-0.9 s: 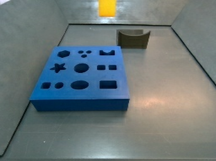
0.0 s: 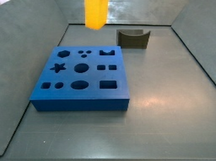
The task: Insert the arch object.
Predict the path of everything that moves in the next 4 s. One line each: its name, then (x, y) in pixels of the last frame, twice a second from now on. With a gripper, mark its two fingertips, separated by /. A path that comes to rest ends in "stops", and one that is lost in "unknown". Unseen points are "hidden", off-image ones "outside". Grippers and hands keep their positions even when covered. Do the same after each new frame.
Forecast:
yellow arch block: (97, 8) (102, 11) (107, 13) (112, 17) (112, 29) (110, 30) (109, 35) (108, 40) (107, 43)
gripper: outside (108, 1)/outside (111, 8)/(101, 3) (116, 12)/(110, 6) (113, 25)/(111, 19) (111, 27)/(110, 22) (109, 35)/(108, 29) (108, 35)/(108, 30) (107, 40)/(107, 34)

